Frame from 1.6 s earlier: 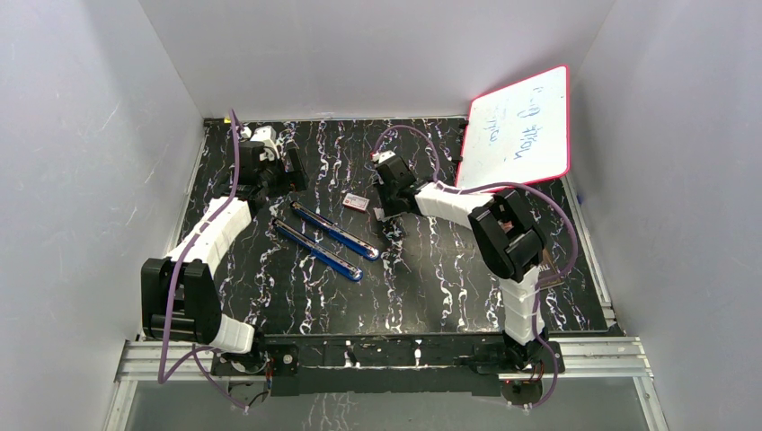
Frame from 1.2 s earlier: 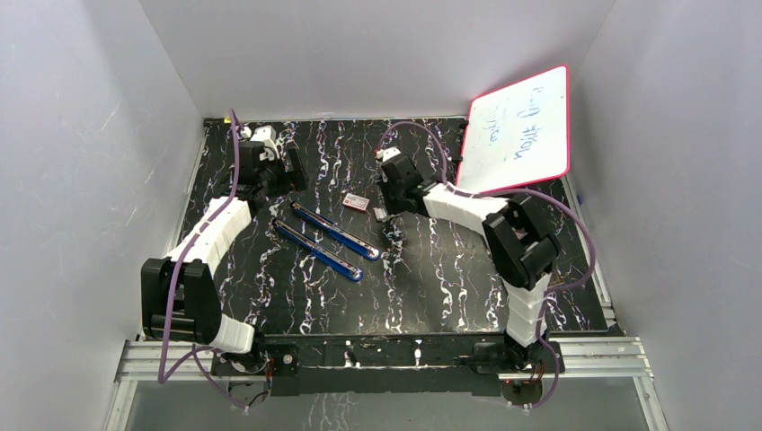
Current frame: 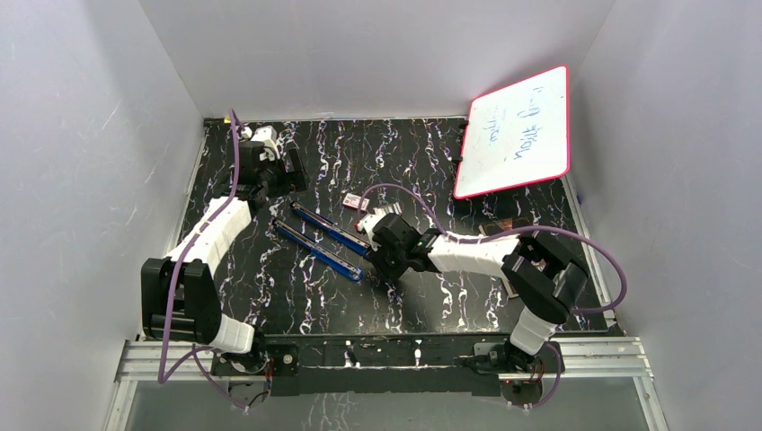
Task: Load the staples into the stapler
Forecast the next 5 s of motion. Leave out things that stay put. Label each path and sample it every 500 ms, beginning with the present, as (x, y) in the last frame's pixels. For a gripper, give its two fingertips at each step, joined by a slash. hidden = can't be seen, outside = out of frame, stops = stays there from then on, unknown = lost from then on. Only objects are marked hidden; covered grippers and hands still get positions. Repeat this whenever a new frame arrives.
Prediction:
right gripper: (380, 273)/(387, 275) (386, 239)/(395, 242) (391, 212)/(401, 214) (387, 215)/(394, 216) (385, 215)/(391, 215) stops

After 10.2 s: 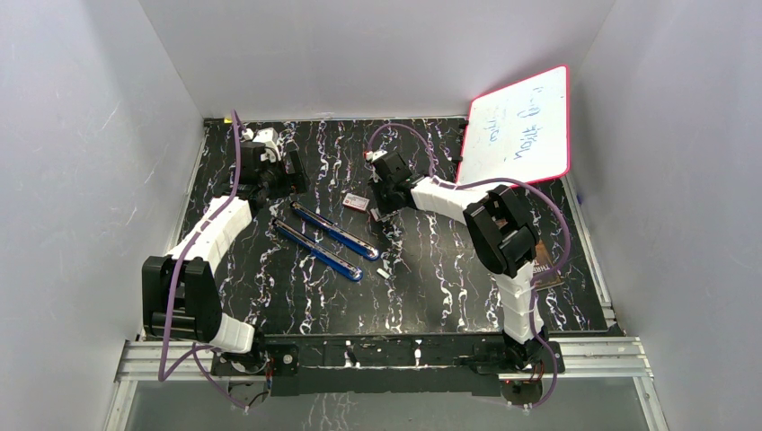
left gripper: (302, 174)/(306, 191) (302, 174)/(306, 191) (304, 173)/(307, 190) (305, 172)/(308, 189) (307, 169)/(310, 186) (308, 168)/(311, 185) (308, 168)/(311, 185) (308, 168)/(311, 185) (310, 167)/(311, 183) (316, 167)/(316, 183) (329, 174)/(327, 189)
right gripper: (376, 212)/(385, 213) (377, 210)/(385, 211) (377, 210)/(385, 211) (377, 210)/(385, 212) (377, 209)/(386, 211) (376, 207)/(385, 209) (376, 211)/(385, 212) (376, 212)/(383, 213) (376, 207)/(382, 208) (383, 206)/(389, 207) (393, 223)/(399, 224)

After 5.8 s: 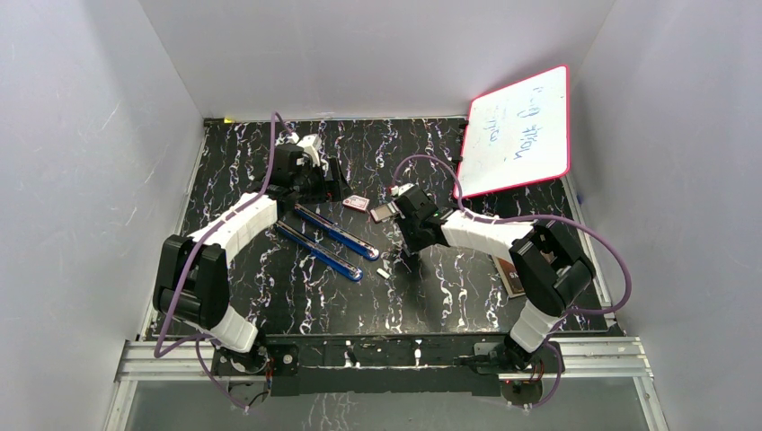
left gripper: (348, 185)/(344, 199) (348, 185)/(345, 199) (349, 186)/(345, 199) (349, 186)/(345, 199) (350, 187)/(345, 200) (350, 187)/(345, 200) (353, 181)/(347, 194) (357, 175)/(349, 188) stops
right gripper: (407, 249)/(413, 250) (409, 249)/(415, 250) (410, 249)/(416, 250) (412, 249)/(418, 249) (412, 251)/(418, 251) (413, 251)/(419, 251) (418, 246)/(425, 247) (424, 241)/(431, 242) (427, 238)/(436, 240) (420, 248)/(429, 250) (419, 251)/(426, 253)

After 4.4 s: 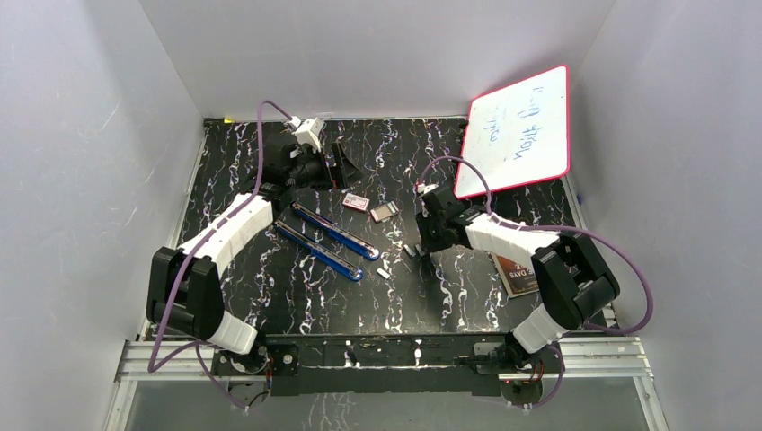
silver staple strip: (419, 250) (419, 250) (419, 250) (420, 247) (423, 250) (423, 250) hidden hidden hidden (417, 191) (406, 186)
left gripper: (362, 174)/(352, 186) (362, 174)/(352, 186) (362, 174)/(352, 186) (362, 174)/(352, 186) (362, 174)/(353, 186) (363, 176)/(354, 187) (363, 176)/(354, 187) (363, 176)/(354, 187) (364, 175)/(355, 186) (368, 171)/(361, 182) (370, 161)/(377, 175)
right gripper: (420, 248)/(430, 250) (419, 251)/(426, 253) (420, 251)/(426, 252) (421, 246)/(427, 247) (421, 246)/(429, 248) (419, 247)/(429, 250) (417, 252)/(427, 253) (418, 254)/(425, 254) (419, 248)/(423, 248) (416, 213)/(419, 215) (405, 191)/(406, 195)

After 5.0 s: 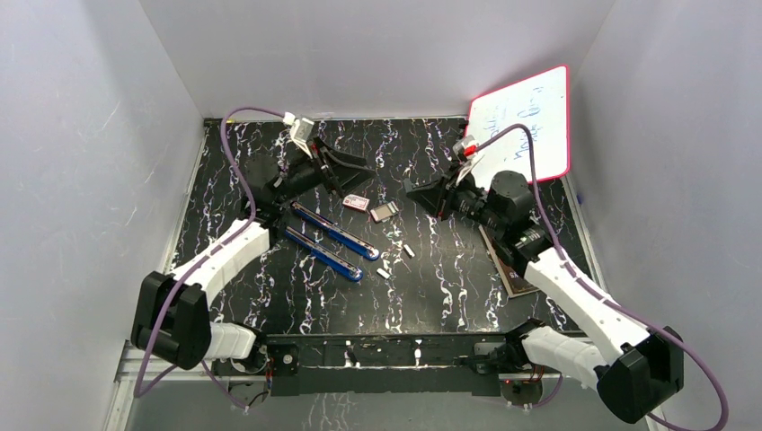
silver staple strip: (407, 187) (402, 182) (400, 188) (400, 189) (400, 191) (400, 191) (399, 195) (396, 211) hidden hidden hidden
left gripper: (367, 161)/(375, 174) (390, 167)/(390, 189) (402, 179)/(401, 205) (406, 182)/(403, 207) (407, 184)/(401, 202) (402, 188)/(403, 196) (400, 192)/(402, 200) (387, 213)/(391, 220) (363, 244)/(363, 249) (360, 259)/(360, 262) (361, 261)/(361, 264)
right gripper: (406, 193)/(407, 196) (402, 187)/(401, 192) (402, 191)/(401, 197) (402, 193)/(401, 199) (403, 193)/(401, 200) (405, 193)/(402, 204) (418, 181)/(415, 208) (454, 159)/(461, 194) (457, 177)/(457, 207) stops

